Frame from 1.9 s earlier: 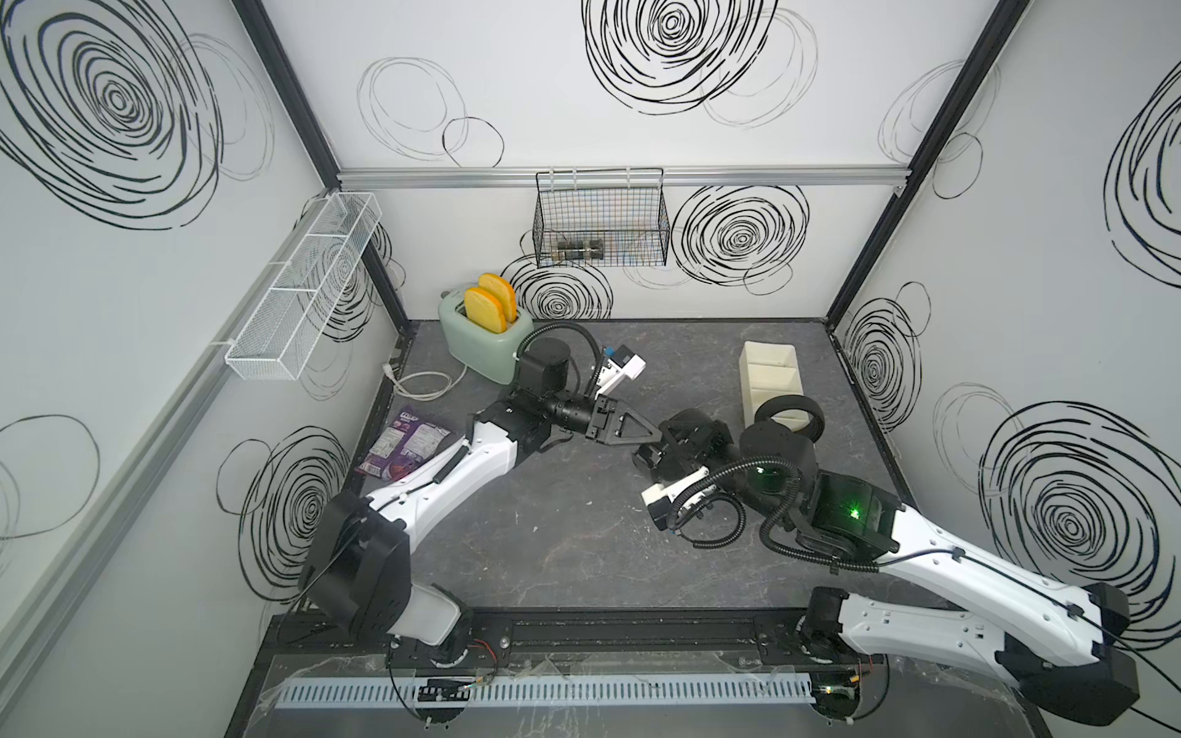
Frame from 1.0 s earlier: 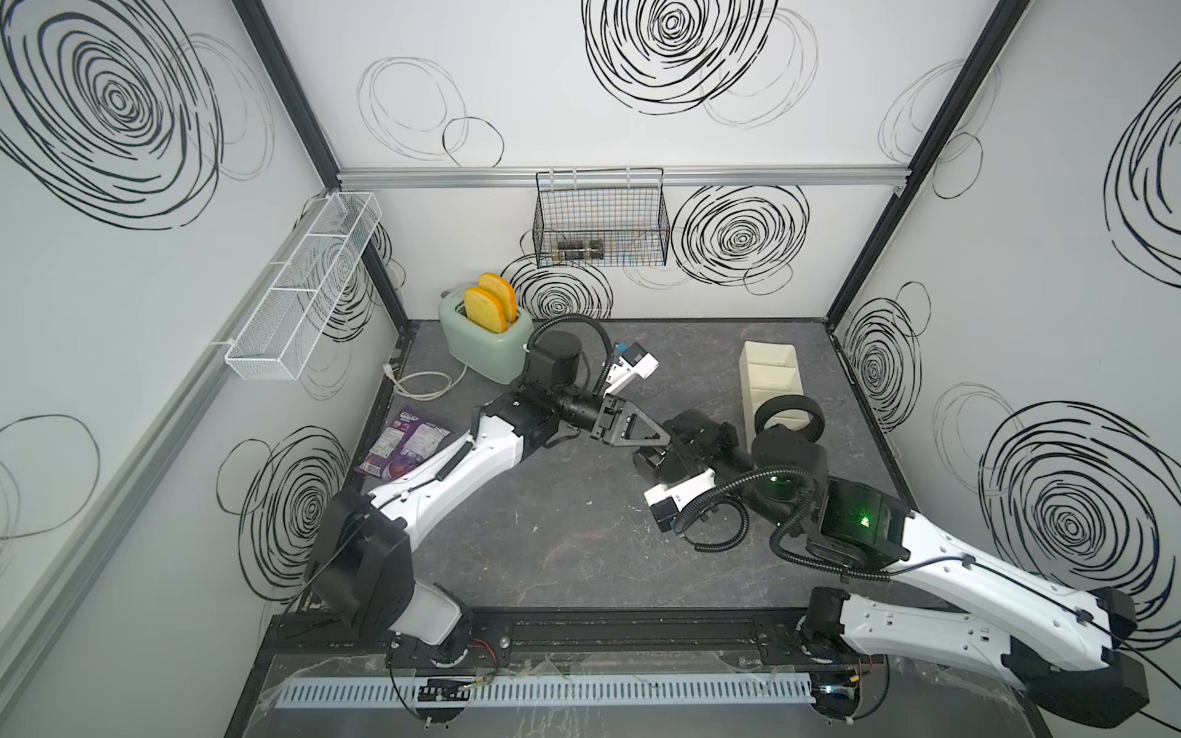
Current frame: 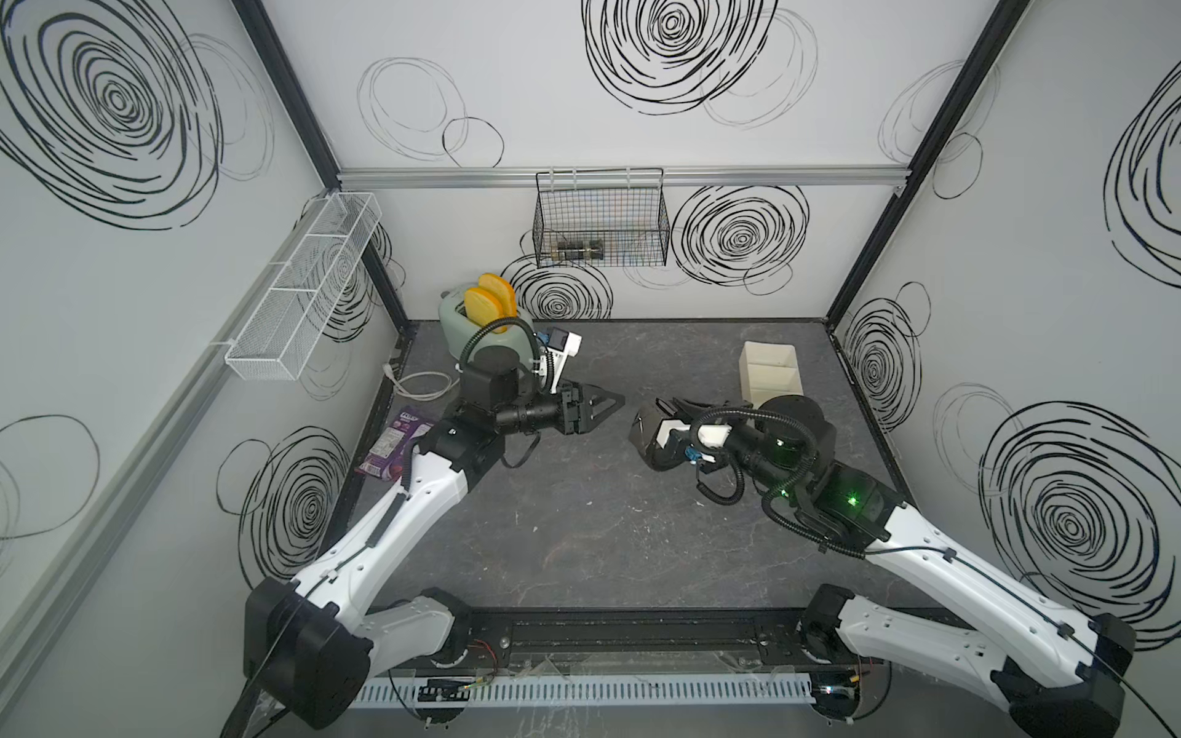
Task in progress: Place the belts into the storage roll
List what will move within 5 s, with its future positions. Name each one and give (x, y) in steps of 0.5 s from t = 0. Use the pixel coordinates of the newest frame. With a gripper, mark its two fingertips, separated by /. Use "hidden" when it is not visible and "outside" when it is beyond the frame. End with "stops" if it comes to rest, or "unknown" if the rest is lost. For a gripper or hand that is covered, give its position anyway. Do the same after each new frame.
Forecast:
black rolled belt with buckle: (651, 439) (661, 448) (688, 462) (671, 473) (648, 483) (646, 483) (644, 478) (615, 450) (599, 438) (596, 453) (590, 471)
left gripper: (626, 399)/(626, 402) (620, 397)/(620, 400) (655, 401)/(655, 405) (648, 418)/(648, 425) (638, 445)/(633, 459) (657, 465)/(651, 478) (655, 461)/(651, 470) (626, 429)/(623, 439) (610, 415)/(607, 426) (609, 431)/(605, 442) (604, 449)/(600, 460)
right gripper: (648, 413)/(659, 400) (655, 434)/(670, 423) (666, 466)/(679, 456) (645, 485)/(659, 477) (624, 498)/(638, 491) (620, 496)/(635, 489) (616, 493)/(640, 483) (684, 432)/(715, 415) (749, 369)/(777, 345) (805, 323)/(821, 303) (797, 329)/(813, 329)

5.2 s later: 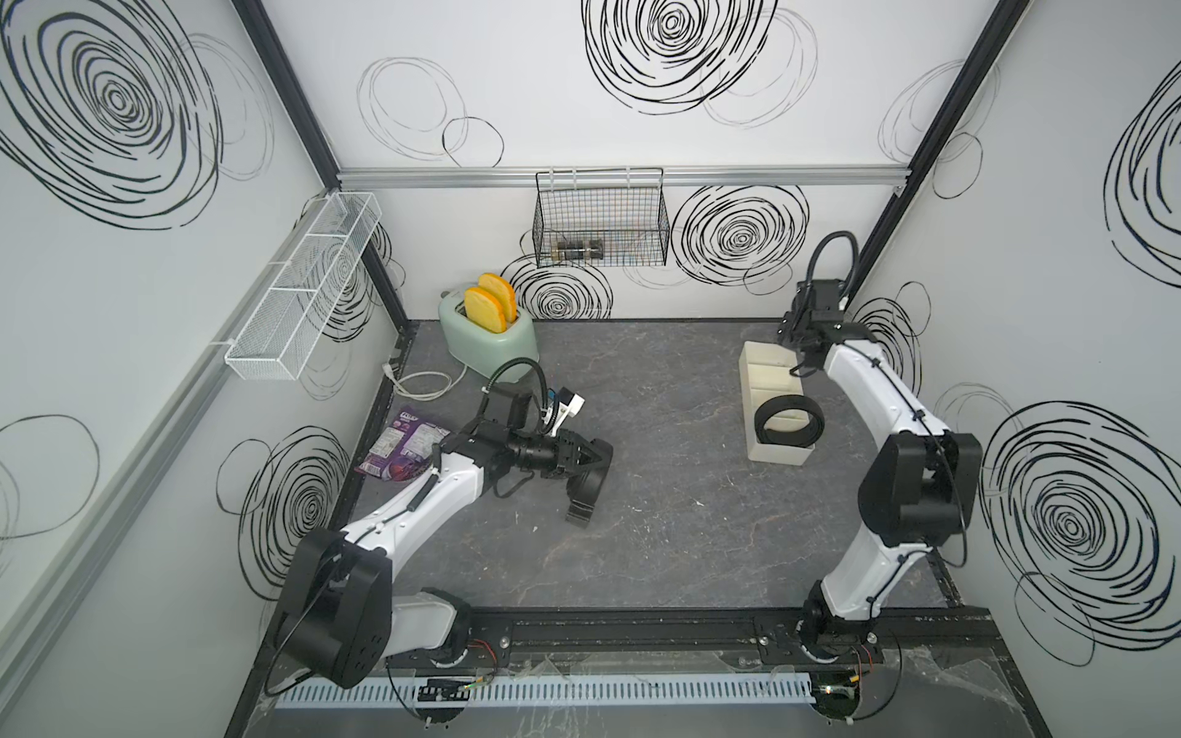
black rolled belt with buckle: (589, 478) (585, 487) (585, 494) (583, 494) (573, 494) (575, 484) (602, 436) (627, 400) (637, 397) stops
black rolled belt: (788, 421) (788, 421) (786, 421) (772, 422) (743, 428) stops
cream divided storage box: (775, 402) (775, 402) (771, 402) (740, 408) (688, 437) (685, 448) stops
left gripper: (603, 456)/(600, 467) (602, 465)/(596, 476) (600, 472)/(596, 483) (597, 473)/(594, 483) (588, 474)/(584, 484) (589, 465)/(585, 476) (616, 421)/(613, 430) (640, 391)/(639, 400) (650, 390)/(648, 399) stops
right gripper: (779, 338)/(795, 345) (747, 334)/(766, 341) (806, 364)/(817, 375) (752, 364)/(765, 376) (690, 390)/(705, 397) (708, 389)/(725, 388) (778, 374)/(794, 353) (755, 375)/(770, 357) (703, 359)/(720, 363) (663, 350)/(680, 372) (646, 355)/(660, 380)

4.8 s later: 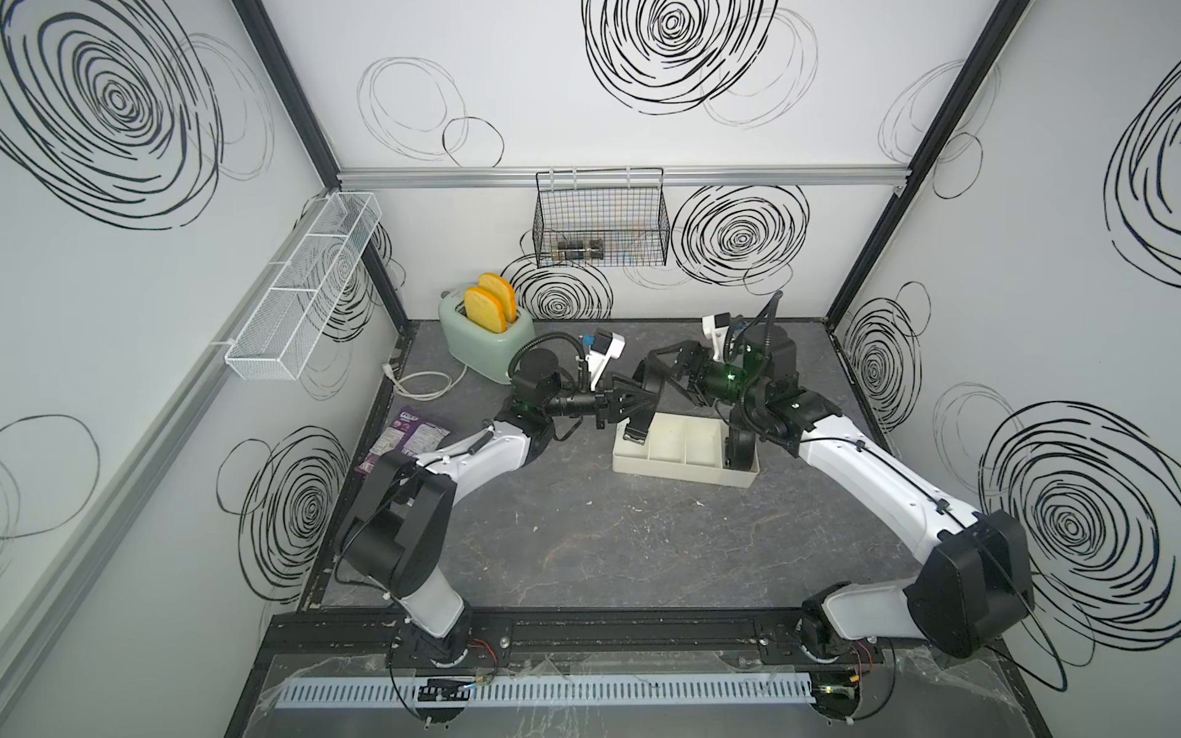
black rolled belt with buckle: (644, 397) (642, 400) (646, 408) (649, 409) (657, 408) (650, 404) (643, 402) (637, 400) (631, 406) (631, 417) (631, 425)
left gripper: (655, 391)/(653, 400) (655, 395)/(653, 404) (659, 402)/(655, 411) (660, 402)/(657, 413) (646, 393)/(642, 417) (626, 391)/(622, 408) (618, 396)/(617, 410) (611, 400)/(611, 413) stops
right gripper: (650, 352)/(664, 378) (640, 358)/(653, 382) (646, 367)/(653, 389) (641, 370)/(650, 389) (635, 378)/(644, 391) (624, 376)/(633, 387) (617, 378)/(627, 388) (611, 380)/(620, 389) (604, 388)/(614, 397) (608, 411)/(617, 420) (606, 428)/(616, 437)

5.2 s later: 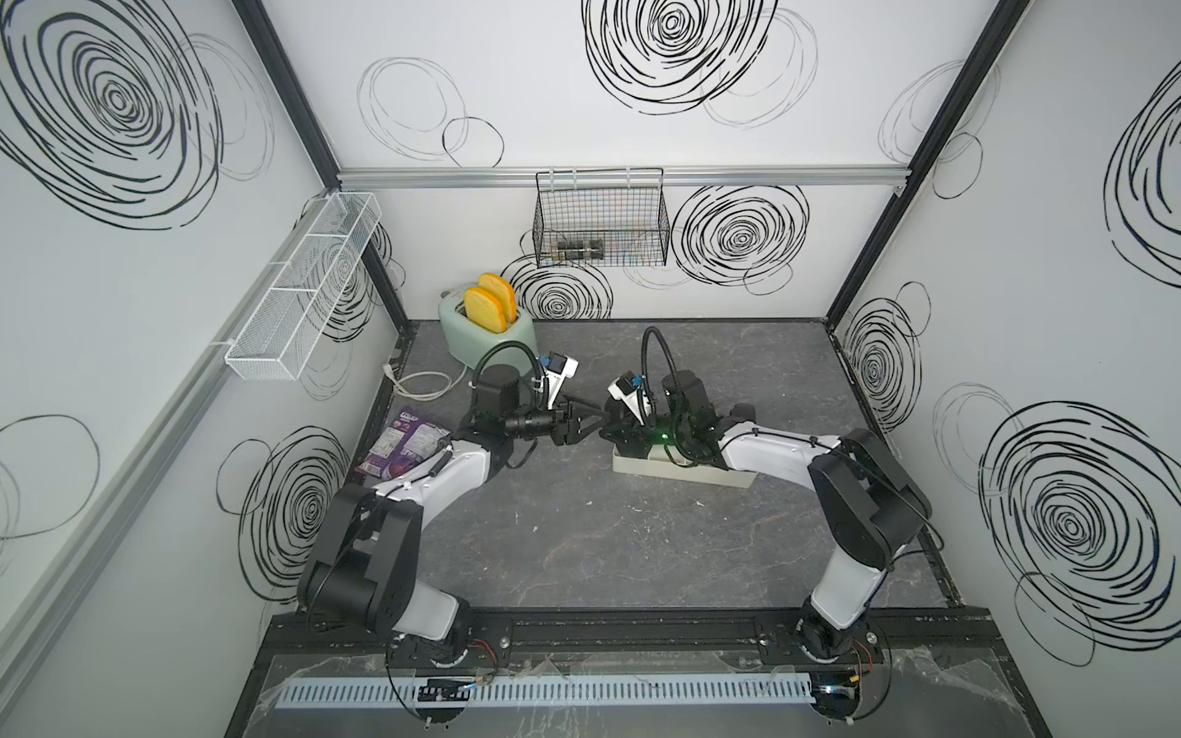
left gripper: (605, 408)/(607, 421) (611, 410)/(611, 423) (626, 406)/(624, 421) (637, 399)/(633, 415) (644, 397)/(640, 414) (650, 395)/(645, 412) (650, 395)/(644, 411) (648, 401)/(641, 415) (653, 402)/(644, 417) stops
right gripper: (602, 430)/(613, 439) (603, 432)/(614, 441) (607, 432)/(618, 441) (609, 430)/(620, 439) (612, 428)/(623, 437) (615, 425)/(626, 435) (616, 423)/(627, 434) (614, 424)/(626, 434) (622, 419)/(634, 433) (662, 387)/(672, 416) (698, 349)/(713, 392)

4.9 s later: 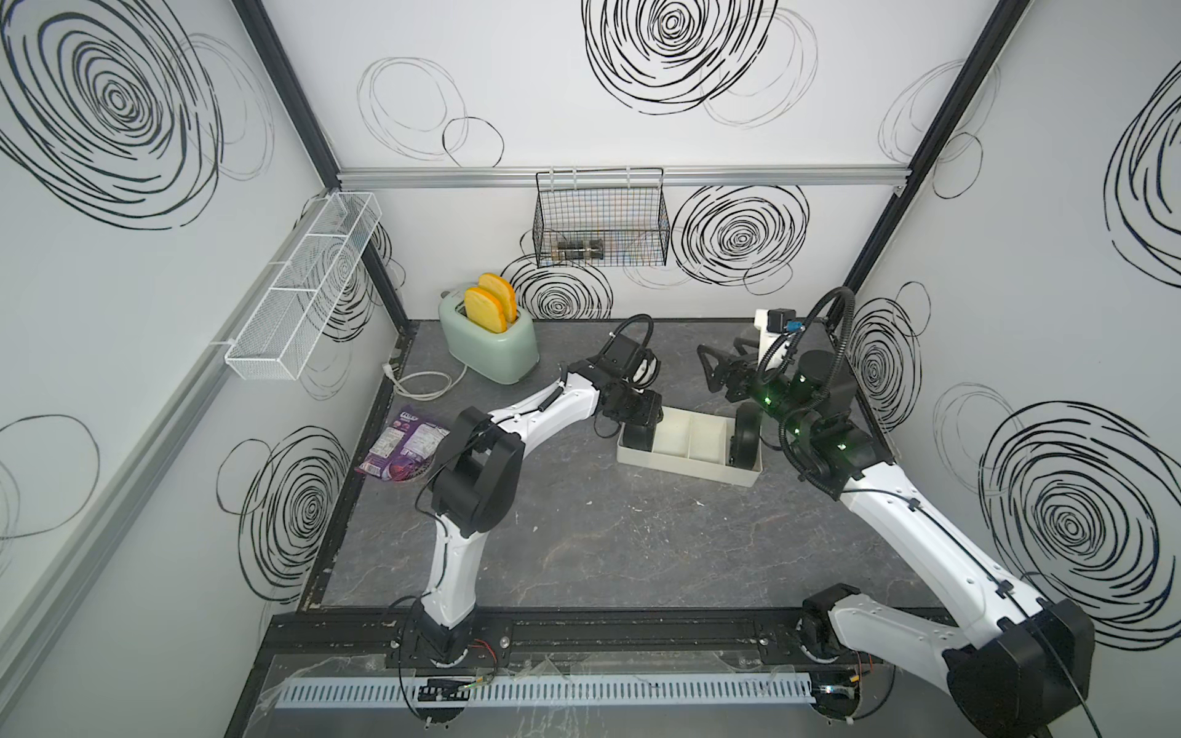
left gripper: (659, 406)/(648, 421) (668, 397)/(659, 415) (664, 398)/(655, 420) (667, 425)/(658, 449) (657, 428)/(648, 451) (657, 408)/(648, 433) (619, 383)/(614, 409) (528, 394)/(531, 420) (491, 423)/(501, 455) (492, 426)/(497, 459) (482, 423)/(513, 429)
right gripper: (697, 347)/(712, 389) (701, 360)/(716, 402) (706, 359)/(721, 403) (713, 364)/(729, 409) (718, 367)/(734, 413) (726, 360)/(738, 404) (759, 351)/(762, 389) (812, 357)/(807, 383) (814, 402)/(806, 426) (798, 408)/(792, 435) (795, 410)/(788, 437)

